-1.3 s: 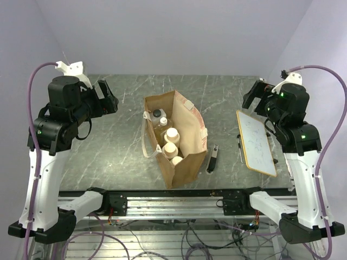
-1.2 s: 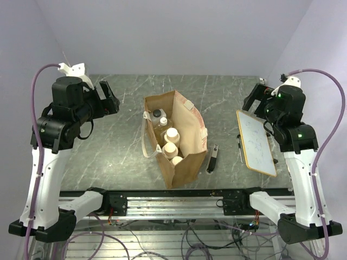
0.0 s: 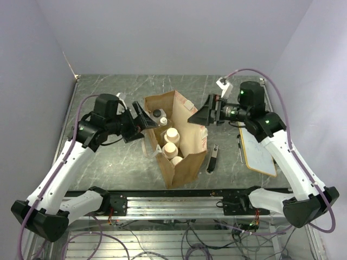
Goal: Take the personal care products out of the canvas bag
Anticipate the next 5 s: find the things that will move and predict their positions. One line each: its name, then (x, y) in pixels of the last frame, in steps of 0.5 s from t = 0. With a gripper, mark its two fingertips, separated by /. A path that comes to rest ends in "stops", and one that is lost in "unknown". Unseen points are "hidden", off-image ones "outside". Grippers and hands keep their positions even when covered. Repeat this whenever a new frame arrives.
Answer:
green bottle with cream cap: (176, 168) (177, 168) (178, 167) (179, 166) (178, 166) (177, 166) (177, 168) hidden hidden hidden (178, 153)
robot's left gripper: (144, 135)/(157, 125) (158, 162)/(173, 153) (158, 174)/(173, 167) (155, 178)/(171, 172) (151, 177)/(168, 173) (149, 176)/(167, 173) (147, 176)/(165, 173) (141, 171)/(160, 168) (139, 166)/(158, 162) (135, 158)/(154, 154) (133, 156)/(153, 151)
robot's right gripper: (189, 119)/(199, 119) (178, 149)/(187, 150) (181, 167)/(190, 165) (182, 166)/(194, 164) (178, 151)/(193, 147) (172, 158)/(187, 154) (169, 164)/(186, 158) (170, 170)/(186, 164) (171, 170)/(184, 164) (168, 165)/(182, 159) (172, 151)/(186, 151)

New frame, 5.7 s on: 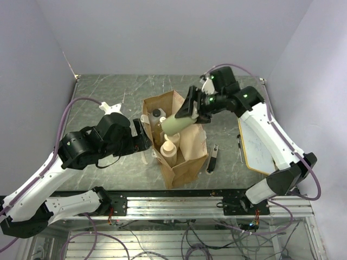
green bottle with cream cap: (178, 123) (196, 94) (211, 96) stops
robot's left gripper: (132, 147)/(151, 142) (131, 132)/(152, 129) (126, 95)/(149, 96) (117, 85)/(139, 86) (117, 81)/(138, 84) (117, 80)/(138, 82) (120, 87)/(141, 87) (131, 129)/(148, 124) (150, 152)/(167, 148) (153, 168)/(170, 164) (150, 176)/(166, 171)
robot's right gripper: (177, 117)/(188, 122) (199, 82)/(208, 88) (208, 90)/(220, 93) (206, 93)/(219, 94) (204, 98)/(216, 98) (204, 97)/(216, 97) (202, 93)/(219, 92) (208, 96)/(228, 96) (180, 114)/(194, 108) (177, 160)/(187, 149) (178, 165)/(190, 155)

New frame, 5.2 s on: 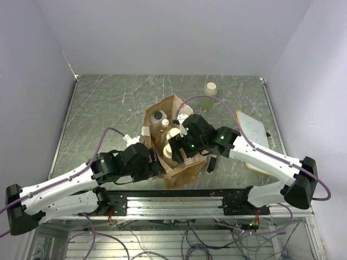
beige bottle: (170, 155) (171, 156) (170, 154) (168, 146) (166, 138) (167, 126) (183, 98) (205, 85) (215, 88) (219, 92) (223, 97)
robot's left gripper: (149, 177)/(165, 171) (149, 175)/(166, 171) (147, 175)/(164, 172) (144, 174)/(162, 172) (141, 167)/(161, 164) (131, 151)/(152, 148) (132, 139)/(154, 138) (132, 112)/(154, 112) (130, 94)/(150, 93) (127, 92)/(146, 91) (127, 90)/(146, 88)
robot's right gripper: (173, 158)/(186, 149) (167, 158)/(183, 152) (164, 159)/(181, 152) (166, 159)/(179, 154) (162, 143)/(176, 140) (164, 127)/(176, 129) (183, 96)/(195, 99) (203, 78)/(220, 78) (227, 78)/(241, 81) (224, 91)/(236, 94) (220, 97)/(231, 99)

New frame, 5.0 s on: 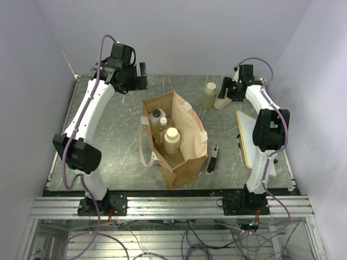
robot's left gripper: (127, 90)/(146, 88) (129, 91)/(148, 89) (128, 94)/(147, 92) (125, 101)/(144, 99) (134, 131)/(151, 125) (149, 147)/(165, 142) (157, 161)/(174, 157) (149, 169)/(167, 166) (146, 170)/(164, 167) (146, 168)/(165, 166) (146, 164)/(165, 163)
robot's right gripper: (220, 97)/(231, 100) (219, 97)/(231, 100) (217, 91)/(232, 94) (222, 81)/(238, 85) (216, 98)/(232, 103) (198, 109)/(214, 110) (165, 120)/(182, 114) (164, 139)/(181, 131) (165, 140)/(183, 132) (166, 143)/(180, 136) (164, 140)/(177, 134)

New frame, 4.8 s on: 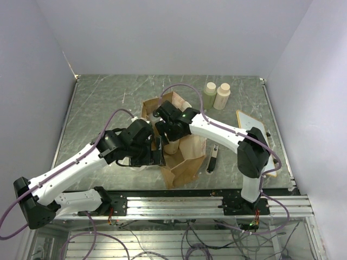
cream bottle: (172, 142) (170, 135) (198, 102) (225, 83) (218, 110) (211, 110) (209, 107) stops
robot's left gripper: (146, 165)/(165, 164) (146, 159)/(165, 157) (143, 146)/(162, 144) (145, 128)/(165, 127) (136, 108)/(157, 108) (130, 99)/(150, 98) (130, 97)/(150, 97) (128, 105)/(148, 104) (129, 138)/(146, 132) (133, 143)/(149, 136) (133, 137)/(149, 130)
robot's right gripper: (166, 142)/(178, 136) (166, 132)/(179, 129) (187, 95)/(197, 99) (227, 80)/(241, 85) (215, 107)/(228, 109) (207, 105)/(219, 106) (204, 103)/(217, 103) (203, 98)/(221, 98) (213, 112)/(232, 115) (204, 105)/(221, 106) (163, 120)/(174, 106)

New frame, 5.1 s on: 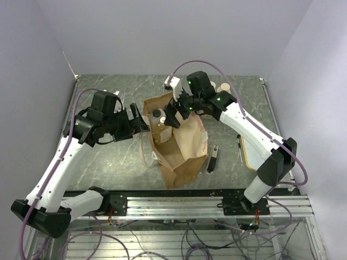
clear bottle of amber liquid: (163, 131) (163, 131) (163, 131) (163, 132) (163, 133) (164, 135) (167, 135) (168, 129) (172, 124) (194, 99) (228, 88)
robot's left gripper: (132, 136)/(149, 129) (126, 129)/(145, 124) (125, 127)/(144, 124) (123, 126)/(143, 123) (122, 126)/(142, 123) (119, 129)/(139, 125) (119, 133)/(138, 128) (120, 136)/(139, 130) (121, 139)/(139, 133) (124, 137)/(141, 131) (126, 136)/(144, 130)
robot's right gripper: (164, 124)/(173, 108) (171, 134)/(167, 114) (170, 136)/(164, 119) (166, 136)/(160, 123) (163, 139)/(158, 127) (163, 141)/(159, 130) (165, 141)/(165, 131) (164, 126)/(170, 119) (168, 117)/(176, 115) (199, 88)/(205, 92) (231, 84)/(240, 87)

